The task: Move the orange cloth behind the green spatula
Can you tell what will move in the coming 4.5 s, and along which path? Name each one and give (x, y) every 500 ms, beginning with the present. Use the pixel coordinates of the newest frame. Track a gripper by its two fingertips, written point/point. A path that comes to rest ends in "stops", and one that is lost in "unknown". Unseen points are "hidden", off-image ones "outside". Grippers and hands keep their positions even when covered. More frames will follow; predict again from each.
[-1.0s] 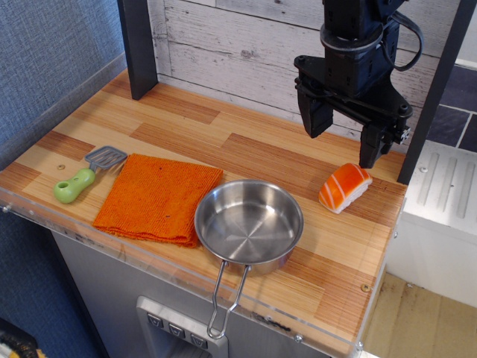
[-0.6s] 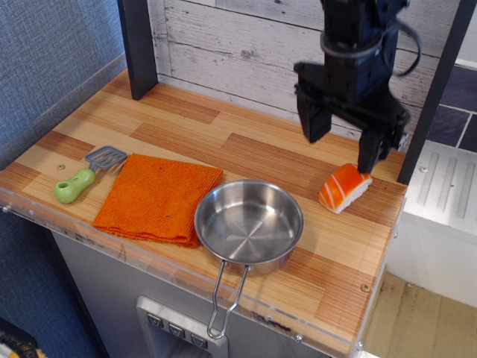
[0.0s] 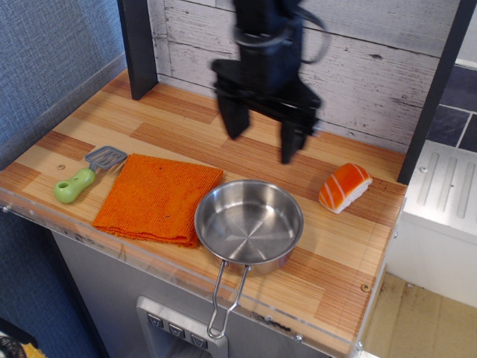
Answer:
orange cloth: (158, 200) (158, 200) (158, 200) (158, 200) (162, 198) (180, 174) (199, 149) (177, 131) (162, 128) (159, 130)
black robot gripper: (234, 138)/(286, 163) (153, 155)/(204, 177) (100, 183)/(154, 200) (109, 204)/(161, 220) (123, 211)/(171, 227) (144, 185)/(190, 200) (165, 160)/(208, 173) (143, 142)/(186, 153) (127, 139)/(170, 148) (123, 140)/(166, 150)

